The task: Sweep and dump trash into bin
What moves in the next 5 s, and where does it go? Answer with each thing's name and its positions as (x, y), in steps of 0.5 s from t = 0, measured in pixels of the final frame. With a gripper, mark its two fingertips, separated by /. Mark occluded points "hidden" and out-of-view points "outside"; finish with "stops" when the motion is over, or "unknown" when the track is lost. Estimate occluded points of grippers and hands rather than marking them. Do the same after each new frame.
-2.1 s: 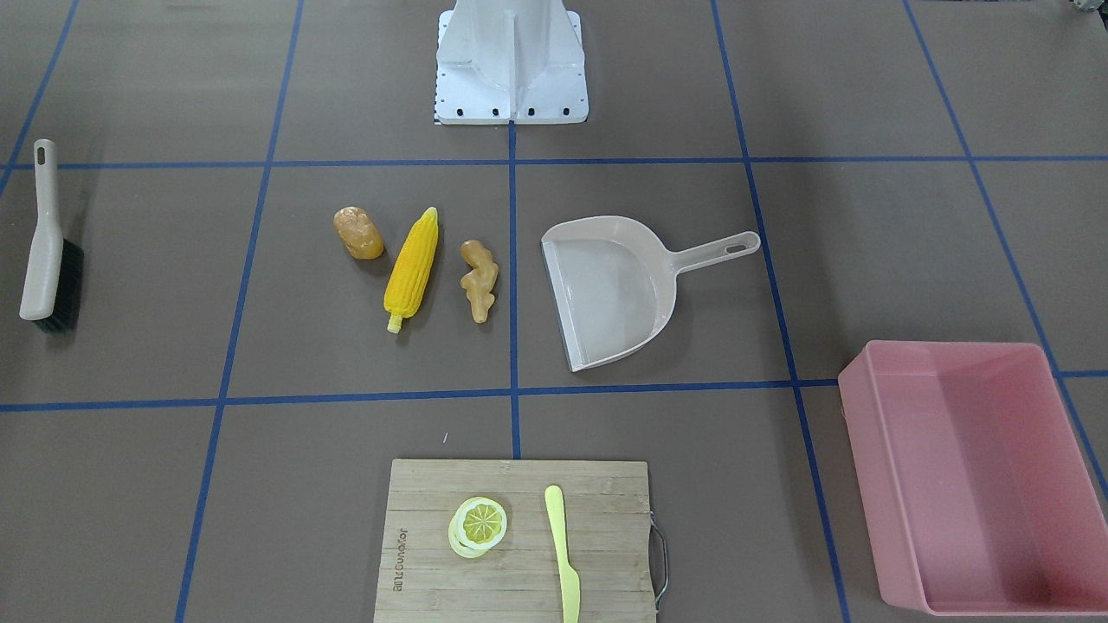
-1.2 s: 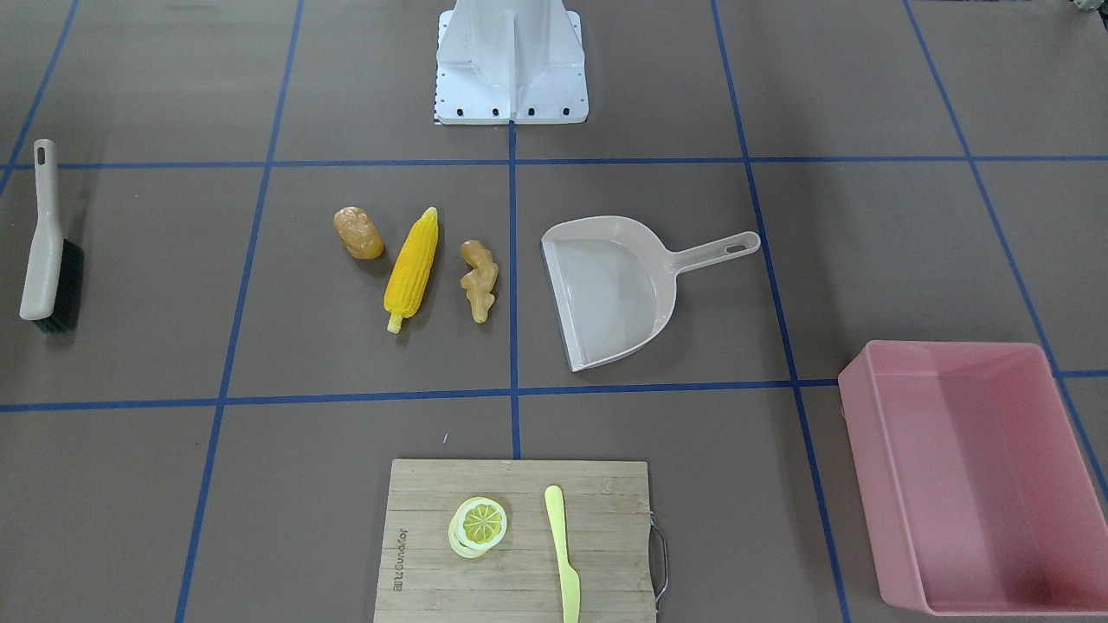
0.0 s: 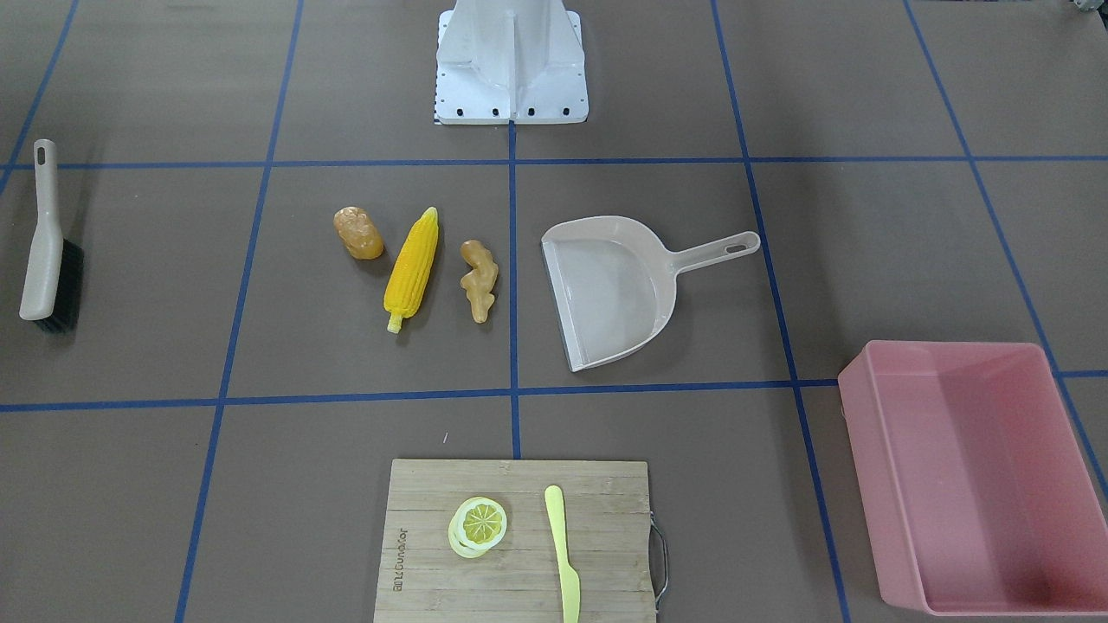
white brush with black bristles: (48, 253) (48, 253) (48, 253) (48, 253) (48, 253) (48, 253) (48, 253) (40, 260) (30, 268) (22, 285) (12, 281)
robot's left gripper: outside outside outside outside outside outside (1095, 263)/(1016, 245) (1002, 257)/(925, 229) (838, 217)/(778, 176) (774, 220)/(729, 172) (746, 272)/(715, 223)
robot's right gripper: outside outside (27, 157)/outside (48, 153)/outside (58, 166)/outside (77, 176)/(15, 177) (77, 178)/(27, 178) (69, 181)/(49, 181) (71, 190)/(52, 191) (68, 207)/(49, 209) (44, 215)/(25, 217)

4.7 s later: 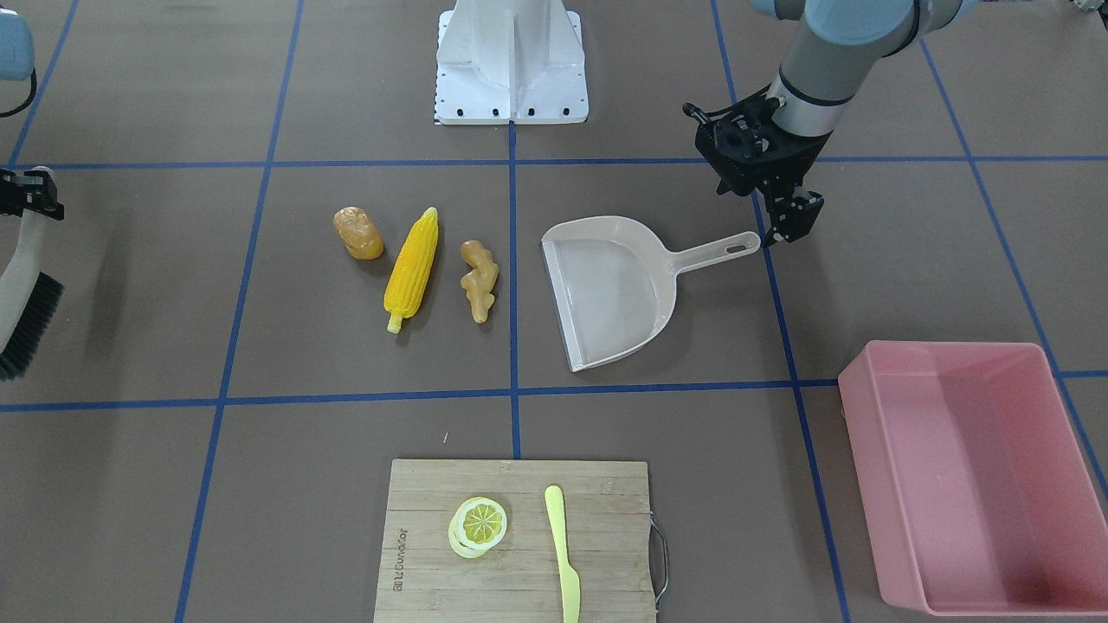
white brush with black bristles: (19, 292) (9, 275) (7, 253) (22, 222) (92, 203) (164, 184) (218, 180) (253, 191) (287, 201) (314, 198) (343, 198)
white dustpan: (618, 287) (618, 287) (618, 287) (618, 287) (618, 287) (618, 287) (611, 289) (596, 292) (582, 295) (558, 282) (544, 268)
brown potato: (358, 232) (358, 232) (358, 232) (358, 232) (358, 232) (358, 232) (358, 232) (358, 232) (358, 232) (367, 231) (391, 229)
robot's left gripper: (763, 243)/(723, 195) (740, 287)/(712, 236) (721, 293)/(699, 242) (715, 290)/(694, 239) (720, 286)/(700, 236) (719, 274)/(702, 229) (711, 269)/(697, 229) (704, 254)/(704, 254) (678, 264)/(677, 264) (644, 261)/(644, 260) (628, 247)/(627, 247)
robot's right gripper: (67, 212)/(48, 214) (33, 216)/(14, 218) (65, 187)/(49, 191) (83, 136)/(69, 141) (149, 95)/(137, 101) (206, 85)/(193, 92) (243, 99)/(229, 104) (284, 109)/(270, 113) (301, 126)/(289, 132) (326, 120)/(313, 126) (354, 115)/(342, 120)

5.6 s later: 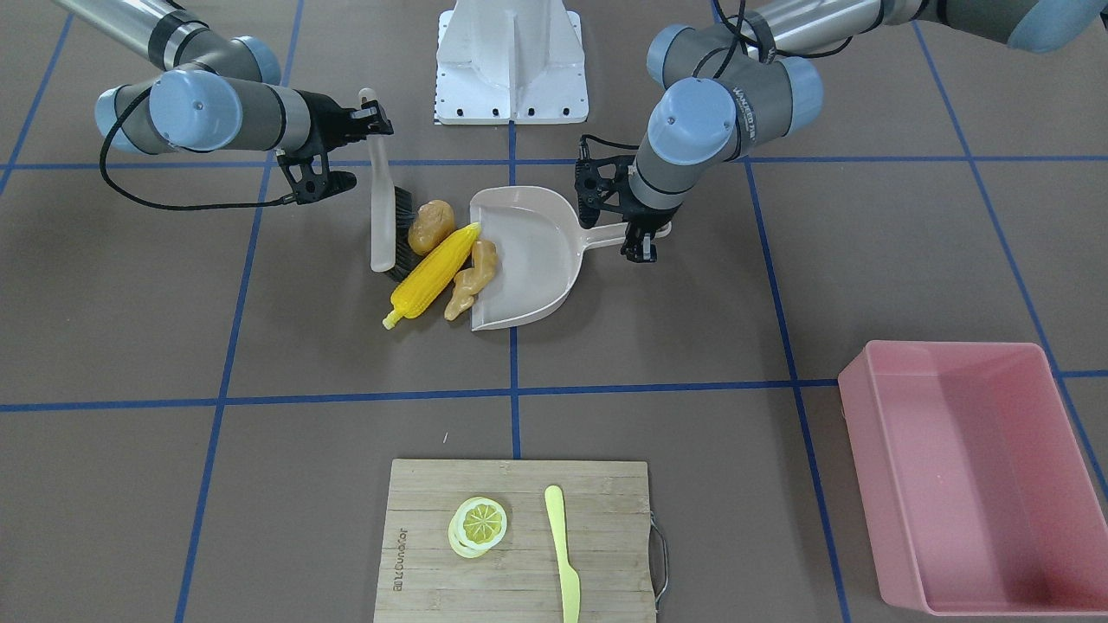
white brush with black bristles: (386, 204) (418, 217) (442, 221) (447, 221) (447, 220) (445, 221) (405, 251) (365, 281) (381, 277) (409, 267) (436, 256)
brown potato: (431, 227) (452, 233) (483, 238) (495, 239) (502, 239) (509, 239) (508, 240) (507, 242) (509, 240) stops
yellow corn cob: (433, 273) (460, 280) (478, 292) (484, 295) (487, 295) (490, 296) (486, 294) (482, 293) (492, 285) (505, 277) (517, 268)
tan ginger root: (471, 280) (496, 285) (523, 291) (531, 292) (535, 291) stops
robot's right gripper: (394, 127)/(381, 132) (426, 143)/(413, 148) (450, 149)/(437, 155) (468, 150)/(455, 155) (470, 147)/(456, 152) (456, 144)/(442, 148) (418, 165)/(404, 170) (380, 200)/(367, 205) (389, 198)/(376, 203) (411, 187)/(398, 193) (440, 180)/(427, 186)

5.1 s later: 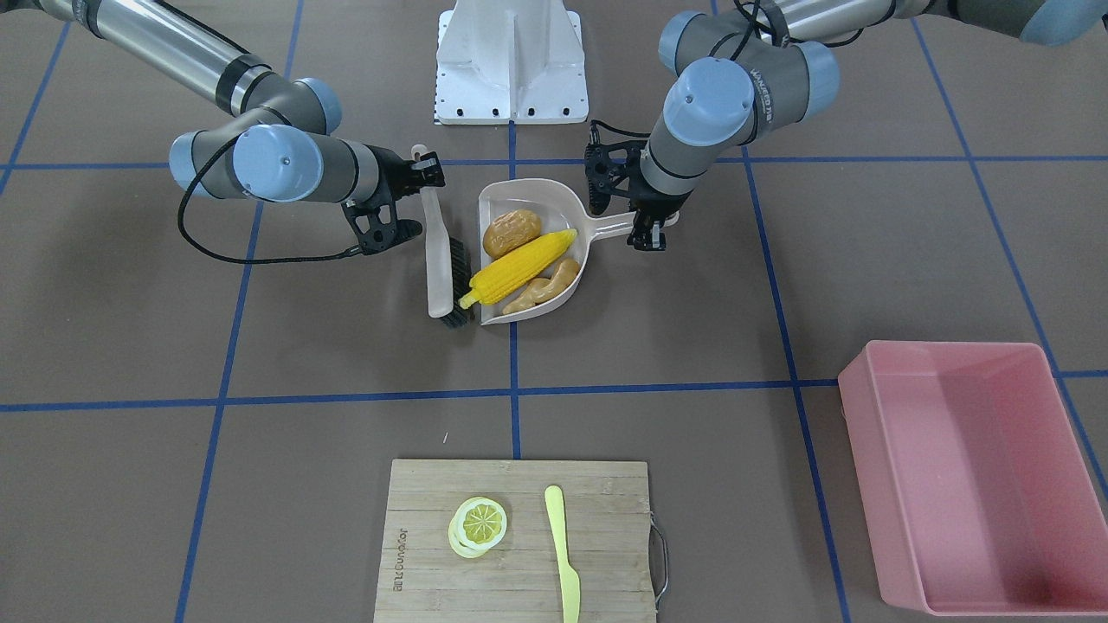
white brush with black bristles: (441, 254) (416, 269) (390, 283) (341, 300) (221, 326) (102, 351) (24, 356) (13, 342) (38, 331) (56, 321) (39, 313)
white dustpan: (540, 247) (537, 251) (534, 254) (539, 259) (569, 269) (599, 280) (698, 293) (836, 304) (929, 310) (1014, 316) (1068, 321)
brown potato: (512, 234) (508, 236) (504, 237) (507, 240) (532, 245) (557, 250) (647, 255) (774, 262) (858, 271) (937, 282) (996, 301)
yellow corn cob: (519, 267) (517, 269) (514, 272) (520, 277) (552, 289) (585, 302) (694, 316) (848, 328) (948, 334) (1036, 340) (1078, 341)
tan ginger root: (542, 287) (537, 291) (533, 295) (540, 300) (584, 310) (627, 320) (743, 326) (896, 326) (992, 322) (1074, 318) (1093, 318)
robot's left gripper: (629, 234)/(629, 233) (624, 237)/(623, 236) (625, 241)/(625, 241) (617, 241)/(617, 241) (600, 233)/(600, 233) (650, 238)/(650, 237) (799, 236)/(799, 235) (926, 223)/(926, 223) (988, 223)/(987, 222) (1065, 206)/(1064, 206) (1106, 205)/(1106, 204)
robot's right gripper: (444, 179)/(431, 185) (451, 177)/(438, 183) (421, 196)/(408, 202) (380, 216)/(365, 219) (270, 256)/(254, 255) (147, 274)/(131, 277) (81, 274)/(63, 279) (30, 240)/(8, 244) (59, 227)/(39, 228) (99, 238)/(81, 239) (88, 234)/(69, 235)

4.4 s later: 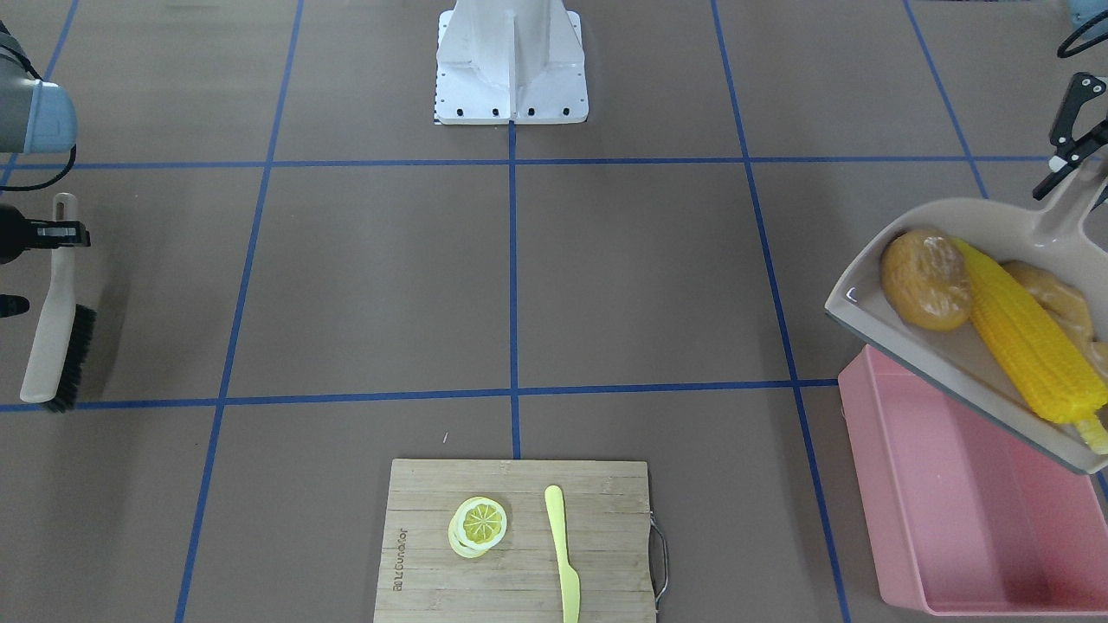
white brush with black bristles: (59, 322) (42, 315) (26, 309) (20, 320) (14, 331) (18, 336) (27, 337) (37, 337) (42, 330) stops
white dustpan: (1004, 315) (1058, 320) (1106, 326) (1106, 328) (1106, 331) (1105, 334) (1100, 338) (1095, 342) (1097, 332) (1041, 323) (965, 315)
brown potato: (926, 279) (985, 297) (1040, 316) (1052, 325) (1063, 335) (1034, 371) (978, 425) (921, 479) (912, 489) stops
yellow corn cob: (1028, 339) (1070, 341) (1106, 343) (1106, 341) (1106, 340) (1093, 383) (1068, 456) (1043, 528) stops
tan ginger root: (1070, 318) (1090, 318) (1106, 318) hidden hidden hidden hidden (987, 459) (976, 457) stops
robot's left gripper: (1054, 208)/(1053, 208) (1099, 205)/(1099, 205) outside outside outside outside outside outside outside outside outside
robot's right gripper: (94, 237)/(76, 238) (94, 235)/(75, 236) (53, 226)/(34, 229) (39, 229)/(20, 232) (46, 245)/(27, 246) (53, 253)/(34, 254) (66, 253)/(48, 253) (78, 253)/(60, 254) (91, 253)/(42, 255) (61, 261)/outside outside

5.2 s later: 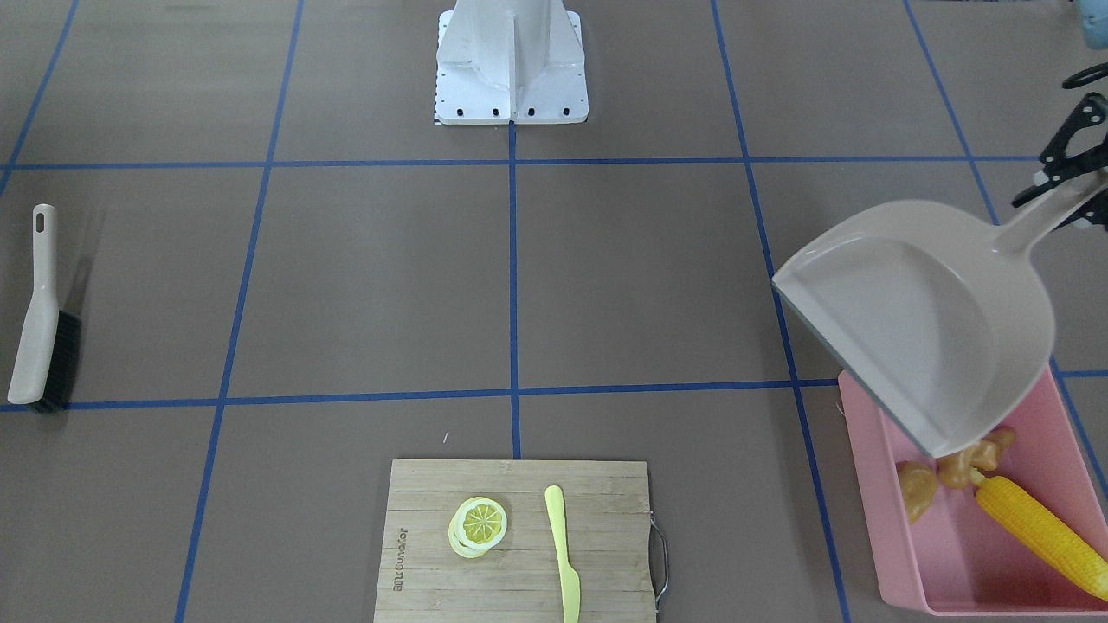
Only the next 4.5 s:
white dustpan: (930, 311) (764, 285) (659, 269) (668, 270) (676, 279) (681, 287) stops
robot's left gripper: (1027, 216)/(1026, 216) (812, 239)/(812, 238) (763, 259)/(763, 258) (764, 257)/(764, 257) (768, 263)/(768, 263) (775, 281)/(770, 259) (781, 287)/(767, 231) (825, 275)/(782, 224) (994, 289)/(924, 257) outside/(1063, 245)

